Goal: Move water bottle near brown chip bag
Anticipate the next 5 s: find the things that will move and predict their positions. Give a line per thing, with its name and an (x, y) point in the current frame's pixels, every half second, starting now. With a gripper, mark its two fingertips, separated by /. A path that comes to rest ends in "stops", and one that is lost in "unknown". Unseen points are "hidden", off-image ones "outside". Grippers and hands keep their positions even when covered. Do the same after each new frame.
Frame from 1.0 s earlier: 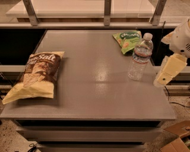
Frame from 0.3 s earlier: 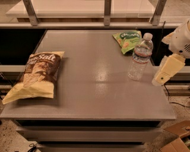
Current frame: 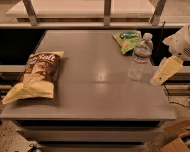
clear plastic water bottle: (140, 58) (140, 58) (140, 58) (140, 58) (140, 58) (140, 58) (140, 58) (140, 57) (139, 55) (136, 52) (131, 48)
robot gripper with yellow fingers: (153, 83)/(163, 41) (151, 82)/(161, 43) (149, 82)/(157, 45) (146, 80)/(152, 45) (146, 79)/(149, 45) (147, 78)/(148, 46) (148, 78)/(147, 46) (144, 71)/(145, 47) (140, 63)/(143, 49) (137, 61)/(140, 47) (133, 57)/(136, 42)

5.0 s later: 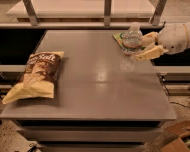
clear plastic water bottle: (131, 48) (117, 44) (110, 46) (91, 51) (74, 56) (66, 58) (63, 57) (64, 58) (64, 58) (63, 58) (74, 62)
robot gripper with yellow fingers: (133, 57)/(136, 42) (120, 53)/(122, 37) (113, 55)/(115, 39) (94, 60)/(95, 44) (79, 64)/(77, 49) (71, 66)/(68, 50) (68, 64)/(65, 49) (69, 65)/(66, 50) (69, 66)/(67, 51) (69, 64)/(65, 49) (76, 69)/(64, 45)

